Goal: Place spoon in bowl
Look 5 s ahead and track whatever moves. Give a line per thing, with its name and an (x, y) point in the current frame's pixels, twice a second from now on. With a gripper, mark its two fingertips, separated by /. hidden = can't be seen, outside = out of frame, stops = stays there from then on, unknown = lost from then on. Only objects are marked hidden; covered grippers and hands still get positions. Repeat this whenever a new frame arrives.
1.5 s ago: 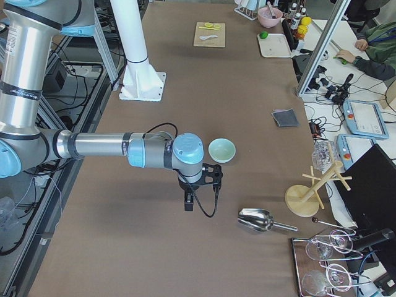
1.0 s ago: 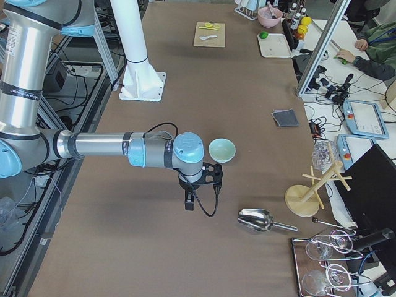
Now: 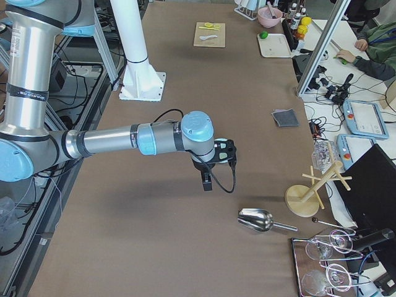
light green bowl: (222, 150) (222, 150) (222, 150) (222, 150) (222, 150) (222, 150) (223, 143) (226, 129) (229, 116) (227, 102) (221, 88)
robot's left gripper: outside outside outside outside/(232, 0) outside/(232, 0) outside/(232, 0) outside/(232, 0) outside/(232, 1) outside/(232, 2) (235, 1)/(232, 5) (235, 2)/(232, 6)
robot's right gripper: (209, 164)/(211, 185) (218, 156)/(223, 177) (229, 153)/(230, 172) (232, 155)/(231, 171) (230, 158)/(227, 171) (228, 157)/(226, 166) (222, 159)/(220, 167) (224, 150)/(224, 151) (225, 112)/(225, 112) (216, 90)/(216, 90) (217, 83)/(214, 87)

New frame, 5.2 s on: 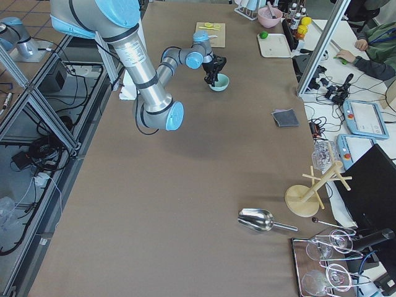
white spoon: (208, 37) (208, 37) (208, 37) (208, 37) (208, 37) (208, 37) (212, 44) (217, 53) (221, 62) (222, 72) (223, 80)
robot's left gripper: (233, 6)/(232, 9) (222, 19)/(224, 23) (212, 27)/(214, 32) (211, 33)/(213, 37) (211, 36)/(213, 39) (212, 39)/(213, 40) (213, 39)/(214, 40) (223, 46)/(224, 47) (226, 64)/(227, 65) (225, 75)/(226, 76) (222, 73)/(227, 77)
robot's right gripper: (222, 78)/(218, 85) (244, 90)/(242, 102) (249, 120)/(252, 137) (245, 133)/(249, 151) (244, 135)/(247, 154) (244, 136)/(246, 155) (242, 138)/(244, 156) (229, 154)/(231, 173) (216, 170)/(217, 191) stops

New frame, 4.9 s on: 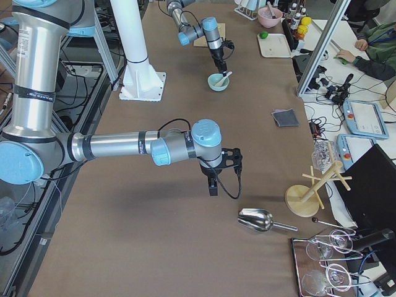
robot's left gripper: (222, 74)/(227, 77) (224, 61)/(227, 66) (228, 23)/(228, 30) outside/(223, 1) outside stops
robot's right gripper: (214, 172)/(215, 193) (212, 174)/(212, 195) (208, 179)/(208, 200) (207, 182)/(207, 202) (207, 182)/(206, 203) (205, 182)/(204, 203) (199, 183)/(197, 204) stops

